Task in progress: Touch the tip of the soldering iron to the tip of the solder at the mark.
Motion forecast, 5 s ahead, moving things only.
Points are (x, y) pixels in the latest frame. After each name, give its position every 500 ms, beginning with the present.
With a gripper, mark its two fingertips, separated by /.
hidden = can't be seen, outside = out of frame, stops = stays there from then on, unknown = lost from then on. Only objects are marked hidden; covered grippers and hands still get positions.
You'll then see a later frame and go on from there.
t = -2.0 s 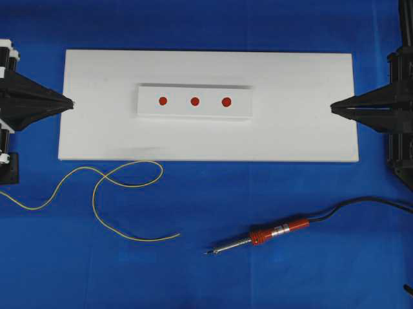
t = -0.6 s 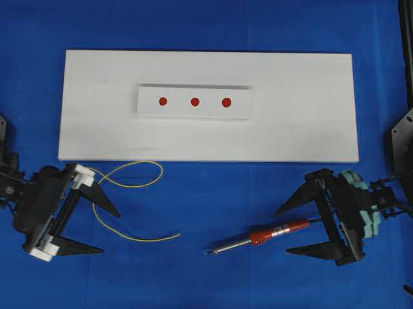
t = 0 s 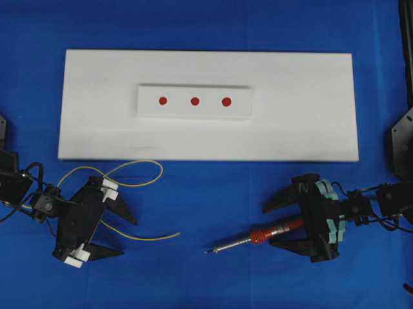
yellow solder wire: (96, 198) (96, 199) (95, 198) (94, 191) (94, 181) (94, 163) (93, 153) (91, 153) (87, 155) stops
red-handled soldering iron: (263, 236) (262, 236) (267, 238) (270, 219) (270, 186) (265, 127) (266, 101) (263, 100) (257, 98) (257, 98) (244, 99)
robot's left gripper: (134, 224)/(118, 258) (130, 239)/(129, 243) (131, 239)/(130, 243) (117, 233)/(116, 237) (130, 198)/(129, 202) (144, 127)/(144, 131) (146, 109)/(146, 113) (139, 111)/(140, 115) (129, 121)/(129, 125) stops
robot's right gripper: (275, 246)/(269, 209) (274, 237)/(272, 232) (275, 243)/(274, 238) (287, 231)/(285, 225) (281, 199)/(280, 193) (272, 127)/(273, 122) (274, 107)/(275, 102) (271, 106)/(272, 101) (265, 105)/(266, 100) (265, 105)/(266, 100) (246, 104)/(247, 99)

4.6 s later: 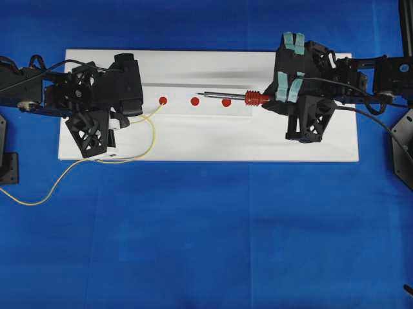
red-handled soldering iron: (257, 98) (241, 99) (225, 99) (215, 100) stops
robot's right gripper: (264, 105)/(266, 100) (242, 104)/(243, 99) (225, 102)/(226, 97) (224, 106)/(225, 101) stops

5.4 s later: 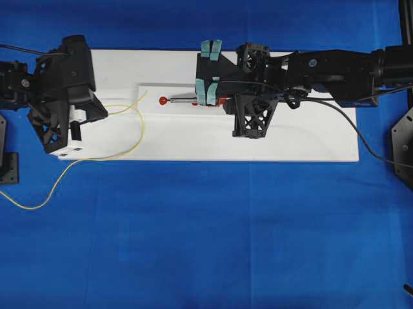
yellow solder wire: (78, 154) (78, 154) (77, 154) (83, 154) (93, 155) (99, 154) stops
red-handled soldering iron: (214, 100) (231, 98) (253, 95) (262, 94) (262, 95) (264, 97) (257, 98) (248, 100) stops
robot's left gripper: (107, 114)/(107, 118) (105, 114)/(106, 118) (104, 114)/(105, 118) (118, 114)/(118, 118) (156, 119)/(157, 123) (165, 121)/(165, 125) (164, 123)/(165, 127) stops
robot's right gripper: (224, 106)/(225, 101) (233, 103)/(234, 98) (270, 102)/(271, 97) (270, 100)/(271, 95) (272, 102)/(273, 96) (273, 103)/(274, 98) (265, 105)/(267, 100) (257, 107)/(259, 102) stops

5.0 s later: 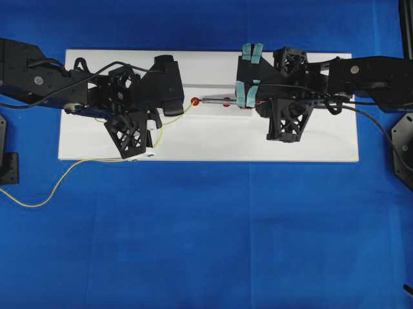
yellow solder wire: (99, 154) (99, 154) (99, 154) (99, 154) (94, 154) (94, 154) (101, 153) (108, 153) (114, 153) stops
red-handled soldering iron: (248, 102) (248, 102) (248, 102) (248, 102) (248, 102) (258, 98) (271, 99) (285, 99) (298, 100) stops
robot's left gripper: (163, 124)/(164, 127) (163, 124)/(164, 127) (163, 124)/(163, 128) (163, 124)/(163, 127) (149, 118)/(150, 121) (149, 117)/(150, 121) (149, 118)/(149, 122) (161, 117)/(161, 121) (193, 122)/(193, 126) stops
robot's right gripper: (258, 109)/(259, 104) (258, 109)/(259, 104) (258, 109)/(259, 104) (258, 109)/(259, 104) (258, 109)/(259, 104) (268, 105)/(270, 100) (306, 105)/(307, 99) (307, 107)/(308, 101) stops

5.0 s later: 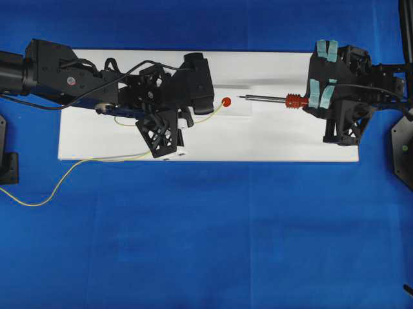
yellow solder wire: (115, 153) (115, 153) (115, 153) (116, 153) (116, 153) (116, 153) (115, 153) (109, 152) (103, 152) stops
red-handled soldering iron: (296, 101) (288, 104) (279, 105) (280, 106) (280, 106) (280, 106) (280, 106) (280, 106) (280, 106) (294, 98) (301, 96)
robot's left gripper: (195, 123)/(195, 126) (195, 123)/(195, 126) (195, 123)/(195, 126) (197, 124)/(197, 127) (196, 124)/(197, 127) (196, 124)/(197, 127) (196, 124)/(197, 127) (197, 122)/(197, 125) (168, 116)/(169, 119) (164, 115)/(165, 119) (164, 117)/(164, 121)
robot's right gripper: (306, 108)/(307, 103) (297, 110)/(298, 105) (289, 112)/(290, 106) (291, 112)/(292, 107) (291, 112)/(292, 107) (291, 112)/(292, 107) (291, 112)/(292, 107) (291, 112)/(292, 107) (291, 112)/(292, 107) (300, 103)/(301, 98) (309, 103)/(311, 97)

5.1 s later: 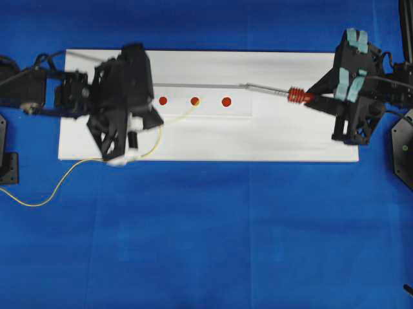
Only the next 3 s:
yellow solder wire: (101, 154) (101, 190) (99, 199) (98, 198) (98, 195) stops
red-handled soldering iron: (301, 96) (286, 184) (270, 222) stops
robot's left gripper: (164, 126)/(164, 129) (142, 228)/(141, 232) (145, 240)/(143, 244) (145, 233)/(139, 248) (142, 220)/(127, 261) (137, 170)/(123, 215) (93, 99)/(88, 147)
robot's right gripper: (306, 107)/(307, 102) (297, 192)/(295, 186) (278, 226)/(277, 221) (276, 231)/(274, 218) (280, 244)/(271, 203) (283, 181)/(279, 133) (315, 115)/(322, 69)

